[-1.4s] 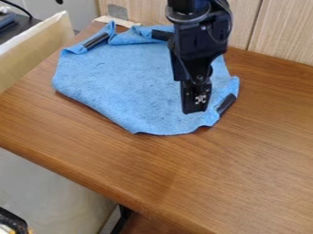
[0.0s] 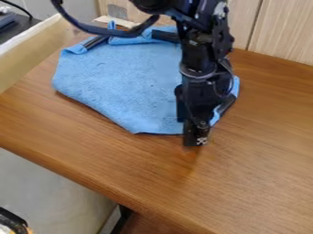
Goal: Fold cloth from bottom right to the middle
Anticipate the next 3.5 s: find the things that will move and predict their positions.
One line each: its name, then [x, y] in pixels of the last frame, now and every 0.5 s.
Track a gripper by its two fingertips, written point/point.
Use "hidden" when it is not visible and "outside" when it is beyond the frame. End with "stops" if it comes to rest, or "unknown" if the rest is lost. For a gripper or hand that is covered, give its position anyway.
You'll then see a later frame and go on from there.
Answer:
blue cloth with black clips: [143, 80] [147, 80] [150, 80] [152, 79] [150, 78] stops
black robot gripper: [196, 145]/[187, 124] [201, 129]/[194, 113] [207, 112]/[200, 103] [209, 85]/[202, 81] [190, 58]/[183, 57] [172, 64]/[166, 63] [167, 77]/[161, 75] [166, 81]/[156, 69]

